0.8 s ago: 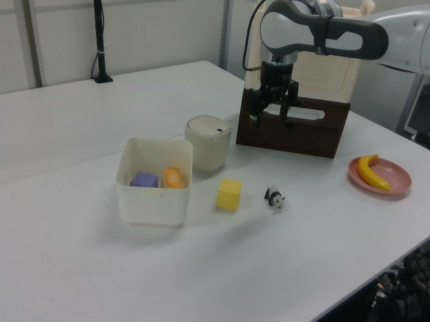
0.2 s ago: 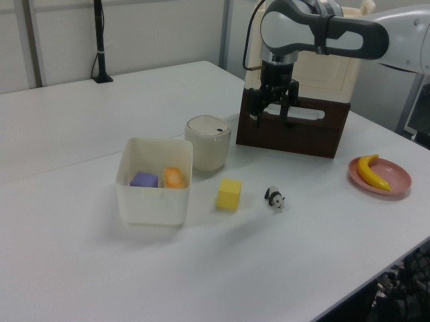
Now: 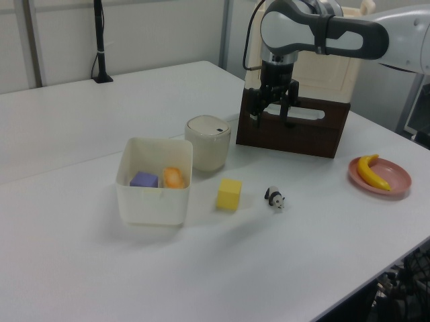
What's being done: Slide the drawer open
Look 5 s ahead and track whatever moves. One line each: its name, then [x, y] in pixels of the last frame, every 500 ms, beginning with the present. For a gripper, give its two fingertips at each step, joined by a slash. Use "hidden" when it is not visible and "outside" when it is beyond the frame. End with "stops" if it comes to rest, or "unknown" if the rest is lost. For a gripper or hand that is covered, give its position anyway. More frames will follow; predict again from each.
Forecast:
brown drawer with white handle: [294, 113] [294, 113] [294, 113] [294, 113] [294, 113] [294, 113] [293, 115] [290, 121] [286, 126] stops
gripper: [282, 119]/[257, 127] [282, 119]/[258, 127] [287, 122]/[271, 133] [294, 113]/[284, 127] [296, 108]/[288, 124] [294, 115]/[287, 132] [288, 121]/[282, 138] [285, 128]/[280, 144] [275, 139]/[273, 153] [271, 131]/[266, 145] [268, 121]/[250, 133]

